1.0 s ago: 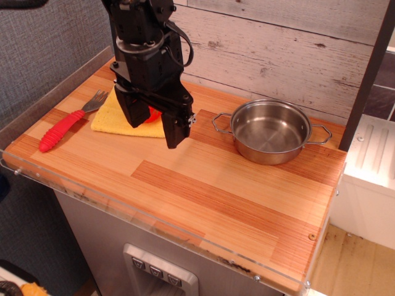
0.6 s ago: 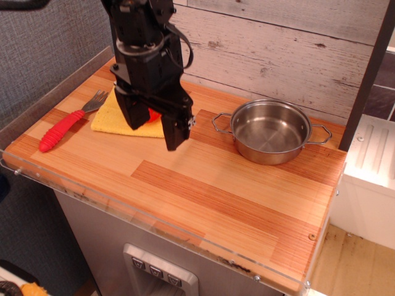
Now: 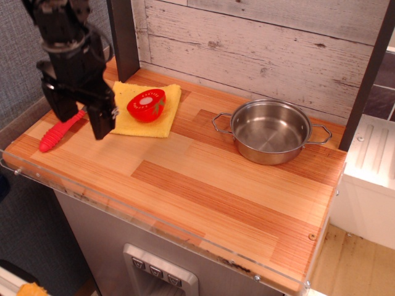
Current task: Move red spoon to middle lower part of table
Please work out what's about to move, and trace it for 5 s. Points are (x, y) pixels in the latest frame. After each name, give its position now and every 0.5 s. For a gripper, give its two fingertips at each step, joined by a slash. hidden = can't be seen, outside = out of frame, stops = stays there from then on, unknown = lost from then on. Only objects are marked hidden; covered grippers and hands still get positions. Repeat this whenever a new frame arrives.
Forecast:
red-handled fork: (70, 123) (62, 121) (57, 120) (57, 120) (57, 120) (62, 121) (67, 122) (57, 96) (134, 120) (171, 158) (169, 159)
black robot gripper: (64, 120)/(99, 138) (65, 125)/(95, 141) (59, 122)/(88, 135) (43, 113)/(73, 125) (31, 115)/(63, 127) (35, 126)/(62, 138) (43, 132)/(62, 141) (32, 106)/(56, 115) (108, 133)/(133, 143) (147, 174)/(171, 185) (143, 174)/(168, 185)

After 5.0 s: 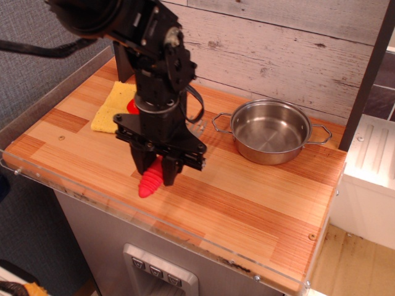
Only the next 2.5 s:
red-handled fork: (169, 159) (164, 151) (173, 157) (176, 159) stops
black robot gripper: (143, 174)/(168, 185) (141, 165)/(164, 175) (149, 171)/(170, 181) (140, 165)/(174, 178) (112, 142)/(154, 155) (101, 138)/(140, 155)

